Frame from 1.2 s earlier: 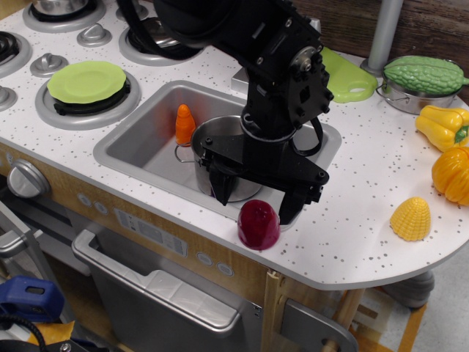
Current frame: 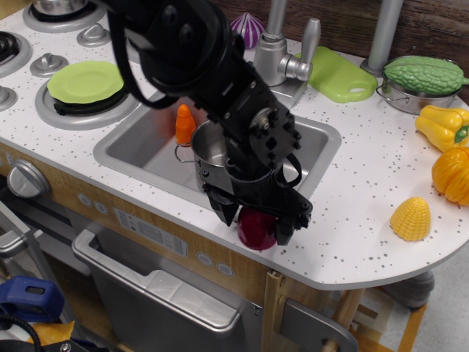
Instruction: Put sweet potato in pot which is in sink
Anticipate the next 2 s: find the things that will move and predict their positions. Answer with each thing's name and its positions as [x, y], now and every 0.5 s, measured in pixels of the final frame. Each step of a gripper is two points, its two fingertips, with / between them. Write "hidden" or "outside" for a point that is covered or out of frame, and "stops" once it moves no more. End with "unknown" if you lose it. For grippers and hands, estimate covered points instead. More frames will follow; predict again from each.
dark red sweet potato: [259, 225] [246, 191] [233, 157] [227, 140] [226, 134]
black robot gripper: [228, 224]/[282, 244] [219, 190]/[266, 209] [211, 157]/[249, 175] [208, 139]/[241, 156] [210, 131]/[238, 149]

